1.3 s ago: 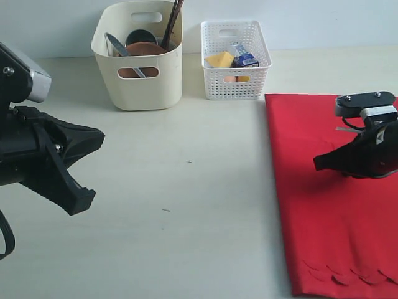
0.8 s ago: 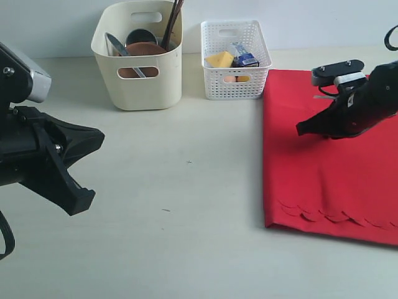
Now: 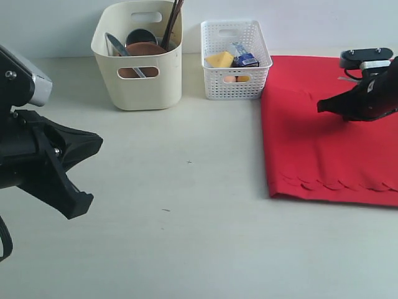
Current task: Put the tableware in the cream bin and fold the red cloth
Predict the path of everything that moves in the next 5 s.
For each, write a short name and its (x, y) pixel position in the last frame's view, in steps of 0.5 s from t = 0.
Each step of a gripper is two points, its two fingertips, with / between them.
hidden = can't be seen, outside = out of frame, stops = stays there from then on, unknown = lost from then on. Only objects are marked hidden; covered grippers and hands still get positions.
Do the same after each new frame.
red cloth: (336, 131) (335, 111) stops
left gripper: (101, 141)/(91, 201) (101, 143)/(90, 203) (101, 137)/(89, 198) (93, 133)/(76, 200) (73, 160)/(47, 242) (70, 168)/(44, 250) (67, 176)/(40, 258) (61, 179)/(32, 264) (55, 178)/(24, 268) outside outside
right gripper: (343, 119)/(346, 121) (335, 92)/(338, 93) (363, 51)/(367, 53) (392, 32)/(395, 34) outside outside outside outside outside outside outside

